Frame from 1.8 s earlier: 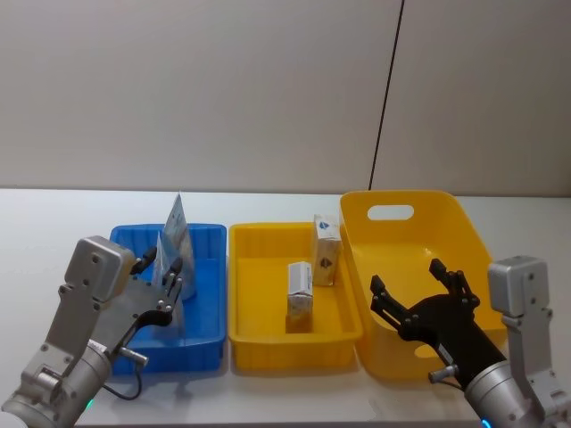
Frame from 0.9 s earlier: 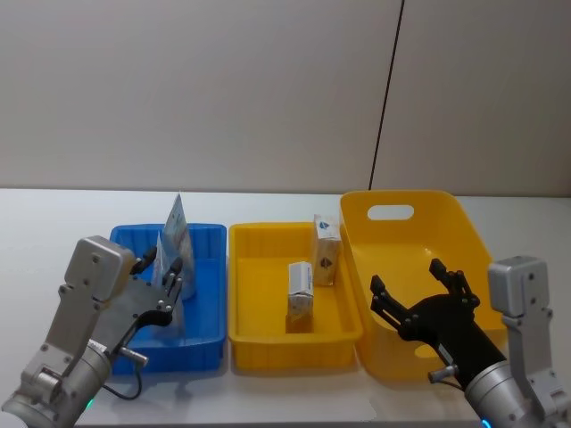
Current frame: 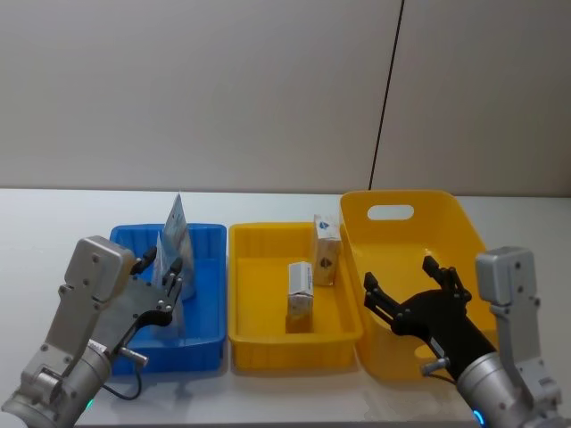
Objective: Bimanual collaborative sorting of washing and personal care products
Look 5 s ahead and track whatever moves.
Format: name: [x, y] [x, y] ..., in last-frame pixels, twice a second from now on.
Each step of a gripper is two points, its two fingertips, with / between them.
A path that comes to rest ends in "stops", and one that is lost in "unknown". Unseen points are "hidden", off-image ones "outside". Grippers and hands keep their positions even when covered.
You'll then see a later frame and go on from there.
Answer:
robot's right gripper: [368, 276]/[425, 258] [355, 271]/[412, 258] [327, 265]/[383, 252] [296, 259]/[350, 242] [285, 268]/[338, 249] [279, 279]/[331, 262] [273, 288]/[323, 271] [272, 292]/[321, 275] [274, 293]/[321, 278] [286, 290]/[311, 282] [290, 289]/[307, 284]

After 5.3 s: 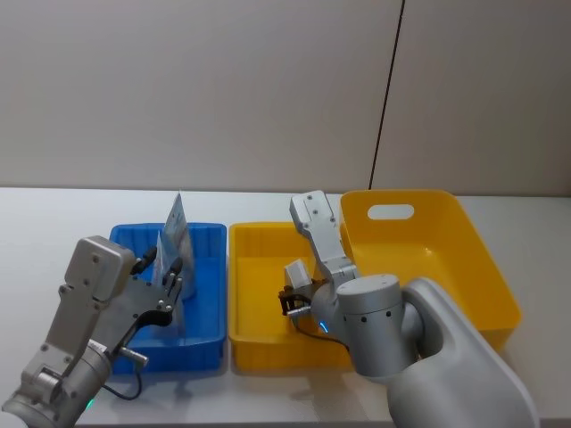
white and orange carton: [299, 295] [292, 278] [290, 242] [327, 190] [384, 178] [409, 195] [433, 212] [434, 243] [418, 283] [406, 315] [406, 315]
robot's left gripper: [155, 250]/[175, 260] [155, 250]/[175, 260] [155, 250]/[175, 260] [155, 250]/[175, 260] [155, 250]/[175, 260] [155, 250]/[175, 260] [155, 250]/[175, 260] [155, 250]/[175, 260] [156, 251]/[176, 261] [157, 264]/[178, 273] [147, 268]/[172, 277]
robot's right gripper: [290, 290]/[307, 284] [285, 283]/[303, 278] [277, 235]/[295, 230] [313, 168]/[332, 163] [402, 174]/[422, 169] [438, 203]/[457, 197] [436, 208]/[456, 203] [429, 212]/[462, 202] [418, 216]/[472, 200] stops

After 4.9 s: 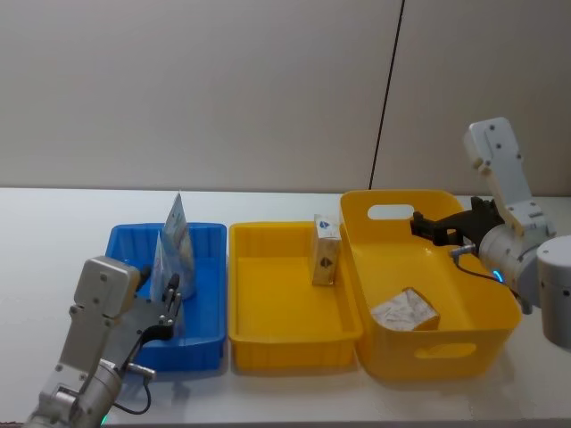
robot's left gripper: [150, 268]/[171, 276] [133, 264]/[181, 282] [130, 263]/[188, 285] [152, 263]/[206, 288] [136, 265]/[188, 290] [120, 264]/[172, 289] [134, 261]/[186, 285] [144, 261]/[189, 282] [157, 266]/[179, 276] [161, 269]/[174, 275] [161, 269]/[174, 275]

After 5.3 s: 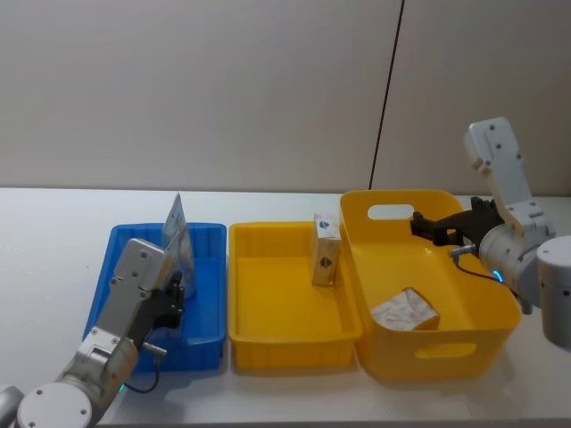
light blue and white tube: [166, 287] [167, 285] [171, 259] [176, 229] [194, 175] [239, 115] [256, 106] [272, 97] [282, 93] [281, 95] [280, 97]
robot's left gripper: [162, 269]/[174, 275] [162, 267]/[175, 273] [174, 230]/[186, 238] [176, 203]/[189, 211] [199, 138]/[212, 147] [242, 79]/[256, 89] [271, 58]/[285, 69] [281, 57]/[295, 68] [286, 58]/[299, 69] [285, 62]/[299, 73] [282, 65]/[296, 75]
robot's right gripper: [418, 216]/[473, 200] [418, 216]/[473, 200] [418, 216]/[473, 200] [418, 216]/[473, 200] [407, 213]/[460, 195] [375, 209]/[424, 185] [347, 212]/[392, 183] [331, 200]/[376, 166] [296, 186]/[341, 147] [278, 173]/[324, 133] [265, 163]/[311, 124]

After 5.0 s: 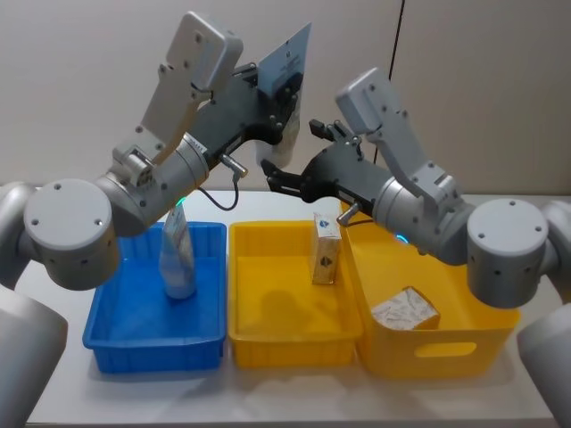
light blue and white tube: [280, 97] [277, 96] [275, 97] [274, 98] [274, 100] [273, 100] [285, 97] [325, 92] [387, 90] [422, 108] [430, 143]
robot's left gripper: [282, 65]/[296, 75] [278, 65]/[291, 75] [276, 65]/[289, 76] [274, 66]/[288, 76] [275, 66]/[288, 76] [273, 63]/[291, 77] [262, 53]/[305, 86] [255, 49]/[310, 91] stops
robot's right gripper: [265, 163]/[311, 124] [251, 154]/[297, 116] [250, 145]/[284, 117] [255, 138]/[278, 120] [257, 137]/[276, 122] [258, 136]/[275, 122] [262, 134]/[277, 122] [316, 117]/[329, 107] [384, 115]/[397, 107] [422, 137]/[433, 130] [431, 171]/[442, 165]

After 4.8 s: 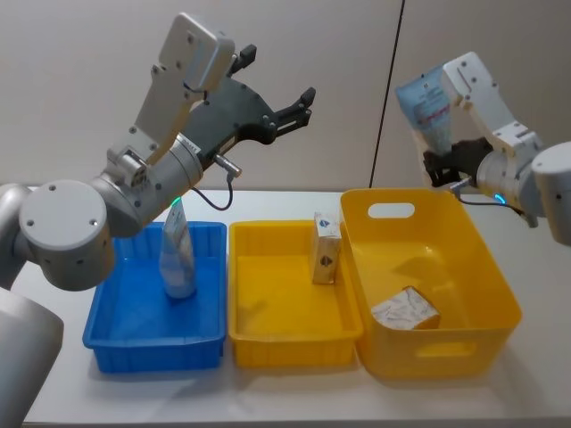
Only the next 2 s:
light blue and white tube: [431, 126] [428, 168] [418, 207] [409, 232] [400, 257]
robot's right gripper: [429, 155]/[440, 149] [430, 195]/[439, 190] [417, 235]/[426, 231] [403, 252]/[427, 243] [395, 260]/[434, 245]

